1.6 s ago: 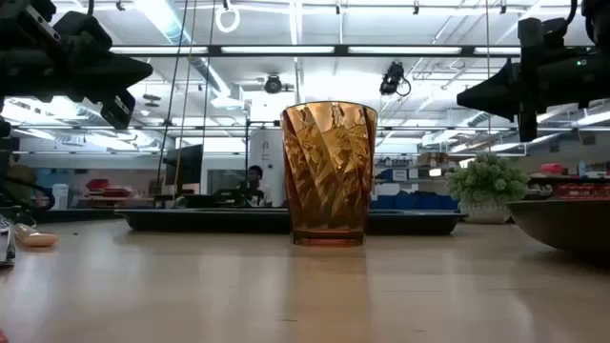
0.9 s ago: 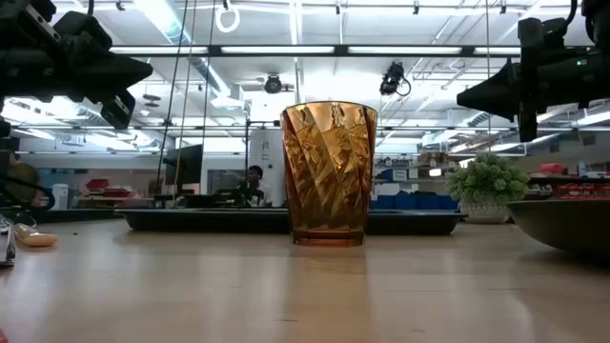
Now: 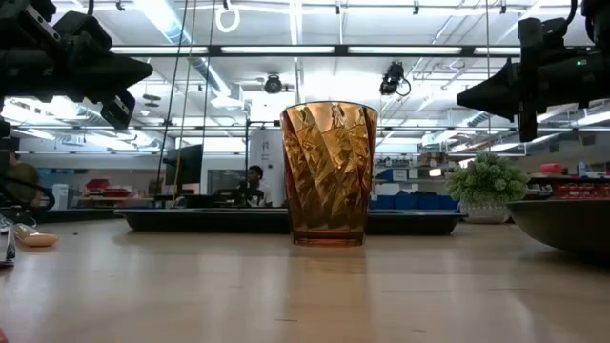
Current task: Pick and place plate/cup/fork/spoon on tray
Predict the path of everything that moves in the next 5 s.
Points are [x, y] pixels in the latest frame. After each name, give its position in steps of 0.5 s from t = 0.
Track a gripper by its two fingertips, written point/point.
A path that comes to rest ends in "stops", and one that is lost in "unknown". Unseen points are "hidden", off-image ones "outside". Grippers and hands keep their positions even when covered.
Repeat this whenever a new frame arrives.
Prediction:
robot's left gripper: [151, 72]/[151, 71] [151, 72]/[151, 71] [150, 35]/[150, 35] [152, 35]/[152, 34] [156, 48]/[156, 47] [166, 70]/[166, 68] [179, 72]/[172, 63] [188, 76]/[180, 65] [210, 90]/[206, 78] [251, 102]/[255, 87] [263, 106]/[276, 88]
robot's right gripper: [457, 100]/[457, 102] [457, 100]/[457, 102] [457, 100]/[457, 102] [456, 99]/[457, 101] [454, 104]/[455, 106] [450, 95]/[451, 97] [449, 69]/[448, 71] [444, 56]/[443, 59] [443, 73]/[442, 76] stops

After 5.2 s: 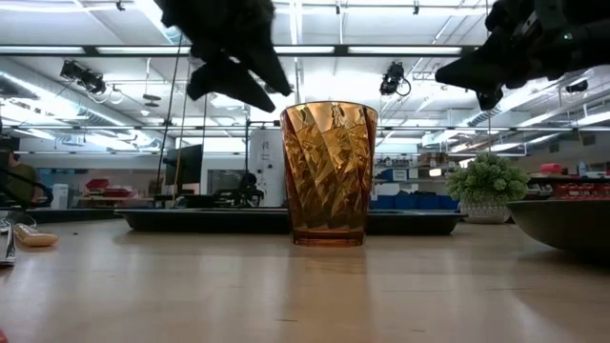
amber plastic cup: [329, 172] [329, 172] [329, 172] [328, 172] [322, 172] [325, 159] [338, 139] [351, 119] [357, 114] [367, 130] [375, 163]
robot's left gripper: [279, 111]/[294, 95] [297, 125]/[314, 114] [294, 142]/[310, 133] [297, 147]/[308, 141] [301, 145]/[304, 144] [305, 139]/[306, 139] [329, 115]/[330, 114] [346, 95]/[347, 94] [341, 107]/[341, 107] [363, 110]/[363, 110] [363, 148]/[364, 148]
robot's right gripper: [437, 75]/[436, 77] [438, 80]/[438, 82] [437, 78]/[437, 79] [437, 74]/[436, 75] [435, 71]/[435, 72] [435, 71]/[435, 72] [434, 62]/[433, 64] [432, 64]/[432, 65] [430, 64]/[429, 66] stops

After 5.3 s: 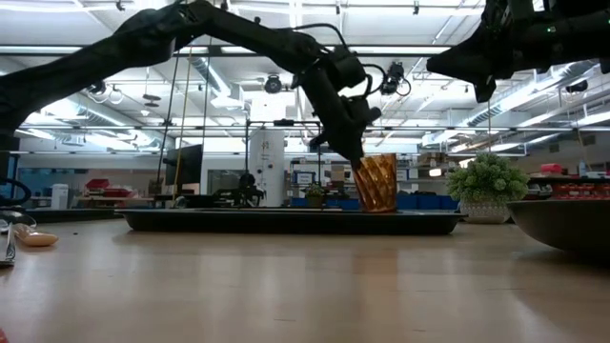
robot's left gripper: [363, 165]/[364, 164] [363, 169]/[364, 168] [361, 170]/[366, 169] [358, 170]/[368, 168] [359, 170]/[371, 167] [363, 142]/[374, 138] [372, 123]/[380, 124] [358, 131]/[362, 135] [346, 140]/[349, 145] [345, 154]/[347, 160] [370, 206]/[372, 214]
robot's right gripper: [427, 65]/[427, 67] [427, 65]/[427, 67] [427, 65]/[427, 67] [428, 65]/[427, 67] [428, 67]/[428, 69] [428, 69]/[428, 71] [428, 68]/[428, 70] [428, 70]/[428, 72] [428, 69]/[428, 70] [436, 63]/[435, 65] [442, 65]/[442, 67]

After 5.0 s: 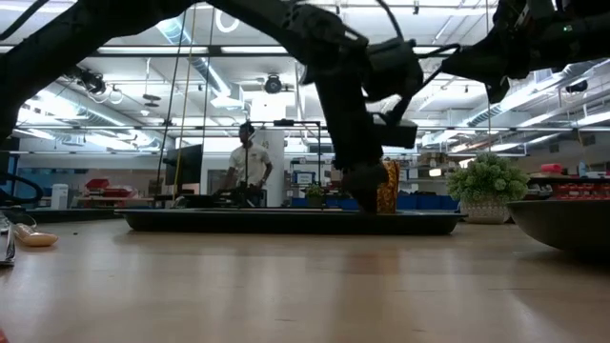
robot's left gripper: [370, 207]/[373, 215] [376, 199]/[381, 206] [375, 195]/[381, 201] [377, 194]/[382, 200] [392, 159]/[397, 163] [317, 179]/[312, 182] [384, 129]/[382, 132] [336, 116]/[331, 119] [270, 108]/[260, 109] [256, 58]/[243, 58] [225, 60]/[213, 58]
robot's right gripper: [442, 65]/[442, 67] [442, 62]/[441, 64] [442, 57]/[441, 59] [443, 55]/[442, 57] outside outside [446, 7]/[445, 9] [433, 20]/[432, 23] [422, 30]/[421, 33] [404, 6]/[403, 9] [379, 31]/[379, 34]

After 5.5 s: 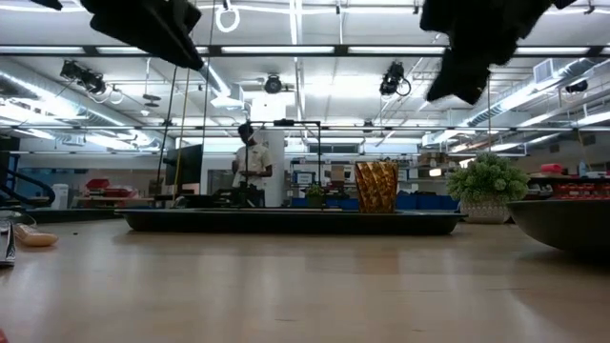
robot's left gripper: [201, 67]/[190, 64] [183, 74]/[173, 70] [165, 79]/[154, 74] [166, 65]/[157, 58] stops
robot's right gripper: [429, 96]/[429, 98] [448, 123]/[447, 125] [489, 130]/[485, 136] [511, 125]/[505, 133] [496, 122]/[492, 130] [496, 122]/[492, 130] [524, 144]/[518, 151] [574, 183]/[566, 189] [568, 191]/[558, 200] [575, 200]/[563, 209] [597, 207]/[583, 216]

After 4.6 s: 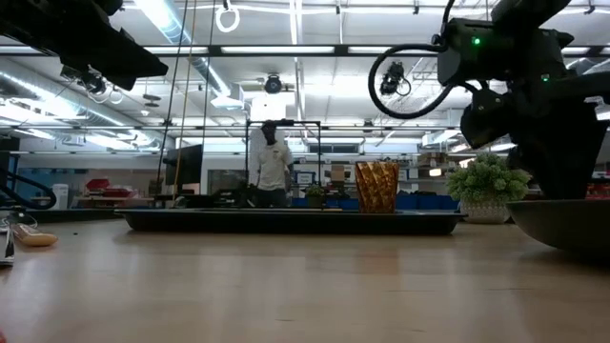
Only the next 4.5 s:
dark green plate: [606, 228] [606, 228] [606, 228] [594, 228] [579, 228] [551, 220] [453, 179] [355, 139] [343, 153] [332, 166]
robot's right gripper: [578, 203]/[566, 211] [597, 208]/[584, 216] outside/[602, 227] [607, 224]/[606, 224] outside outside [517, 203]/[517, 204] [439, 178]/[439, 178] [411, 180]/[411, 180] [406, 182]/[406, 182]

